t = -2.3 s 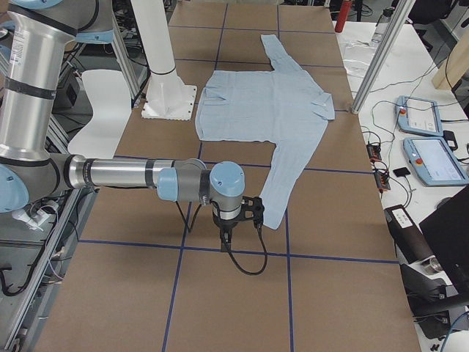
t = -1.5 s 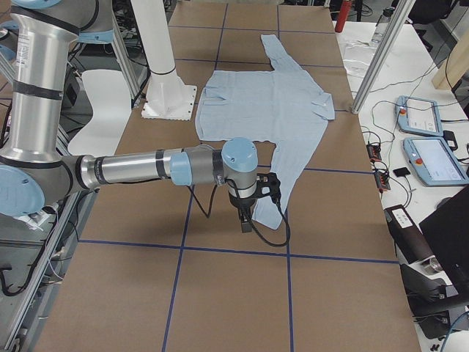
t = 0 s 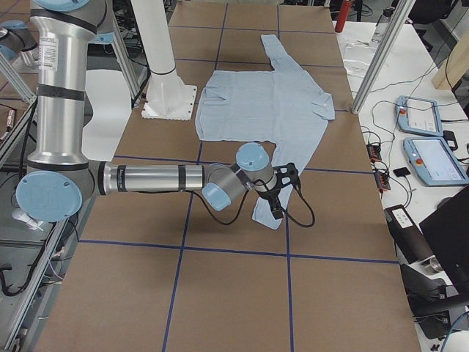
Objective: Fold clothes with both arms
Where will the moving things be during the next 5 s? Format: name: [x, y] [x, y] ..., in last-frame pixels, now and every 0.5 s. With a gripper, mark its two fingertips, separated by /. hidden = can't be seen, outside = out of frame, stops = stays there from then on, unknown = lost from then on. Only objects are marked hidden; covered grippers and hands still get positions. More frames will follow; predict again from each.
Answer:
light blue shirt: [270, 117] [270, 117] [270, 117] [270, 117] [270, 117] [270, 117] [270, 116] [269, 112] [269, 108] [268, 105] [267, 104]
robot's right gripper: [274, 194]/[280, 215] [278, 208]/[282, 227] [274, 216]/[277, 230] [273, 220]/[276, 232] [274, 224]/[276, 230] [277, 221]/[277, 221] [289, 189]/[289, 189] [301, 139]/[301, 139] [300, 105]/[300, 105] [302, 83]/[302, 83] [293, 68]/[293, 68]

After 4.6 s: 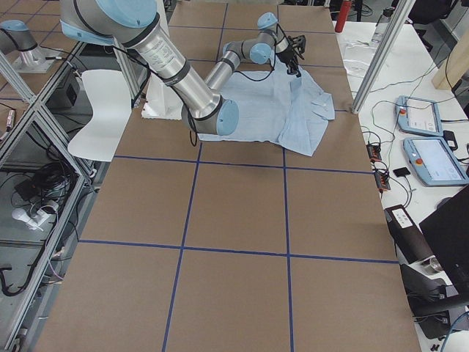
robot's left gripper: outside outside outside outside outside outside [281, 5]/[276, 12] [274, 23]/[271, 27] [266, 32]/[264, 36] [263, 34]/[261, 37] [263, 34]/[261, 37]
robot's right gripper: [300, 77]/[300, 77] [291, 66]/[291, 66] [284, 67]/[284, 67] [287, 58]/[286, 65] [293, 59]/[292, 71] [310, 75]/[309, 86] [316, 94]/[320, 108] [307, 118]/[314, 135] [303, 123]/[310, 141] stops

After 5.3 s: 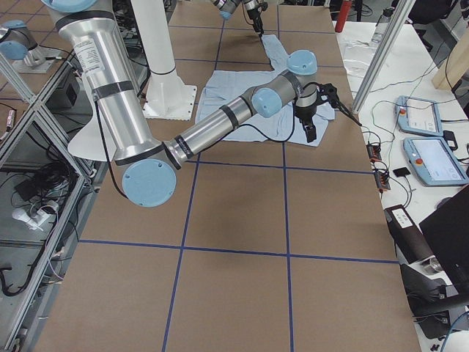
robot's left gripper: [262, 35]/[261, 38] [262, 35]/[260, 38] [262, 36]/[261, 39] [261, 38]/[261, 38] [264, 37]/[264, 37] [276, 39]/[276, 39] [290, 48]/[290, 48] [289, 68]/[289, 68] [280, 78]/[280, 78] [270, 92]/[270, 92] [269, 100]/[265, 101]

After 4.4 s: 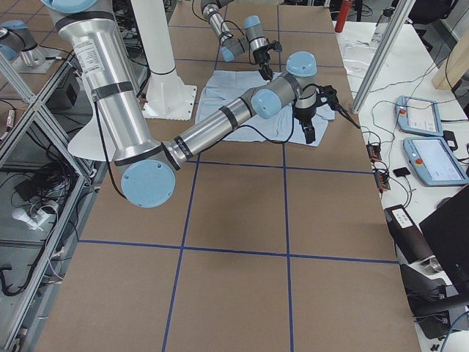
robot's left gripper: [271, 89]/[271, 89] [269, 100]/[267, 101] [270, 98]/[264, 100] [265, 78]/[258, 82] [253, 57]/[247, 61] [236, 56]/[233, 61] [221, 65]/[220, 71] [217, 72]/[217, 75] stops
robot's right gripper: [302, 124]/[309, 143] [302, 124]/[309, 142] [300, 120]/[304, 138] [277, 107]/[278, 122] [243, 104]/[240, 119] [229, 105]/[224, 120] [228, 106]/[224, 120] [228, 106]/[224, 120] [228, 106]/[224, 120] [227, 107]/[223, 121] [222, 115]/[218, 130]

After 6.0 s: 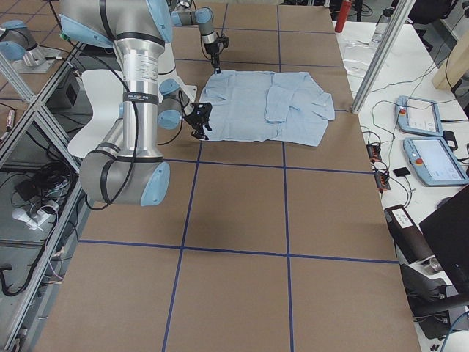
light blue shirt: [264, 108] [264, 108] [264, 108] [264, 108] [264, 108] [264, 107] [263, 104] [257, 98] [260, 101] [264, 103] [267, 103]
robot's left gripper: [219, 73]/[219, 74] [220, 73]/[220, 73] [220, 73]/[220, 73] [220, 73]/[220, 73] [220, 73]/[220, 73] [220, 72]/[220, 72] [218, 66]/[218, 66] [208, 41]/[208, 41] [216, 40]/[216, 40] [249, 41]/[249, 41] [272, 48]/[272, 48]
robot's right gripper: [210, 131]/[208, 140] [209, 134]/[206, 142] [207, 135]/[205, 141] [205, 137]/[204, 141] [204, 137]/[203, 141] [203, 139]/[203, 139] [204, 122]/[203, 122] [197, 95]/[197, 95] [206, 86]/[206, 86] [235, 85]/[235, 85] [267, 96]/[267, 96]

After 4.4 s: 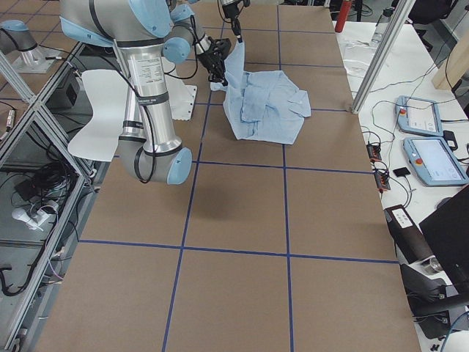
light blue shirt: [263, 103] [266, 103] [270, 103] [271, 104] stops
robot's left gripper: [241, 43]/[241, 43] [267, 45]/[267, 45] [279, 55]/[279, 55] [287, 60]/[287, 60] [289, 65]/[289, 65] [291, 69]/[291, 69] [291, 69]/[291, 70] [284, 58]/[280, 64] [265, 57]/[261, 62] [254, 67]/[252, 71] [248, 72]/[246, 76]
robot's right gripper: [227, 86]/[227, 86] [260, 92]/[260, 92] [279, 111]/[279, 111] [286, 125]/[286, 125] [292, 126]/[292, 126] [293, 129]/[293, 129] [294, 130]/[294, 131] [295, 123]/[294, 134] stops

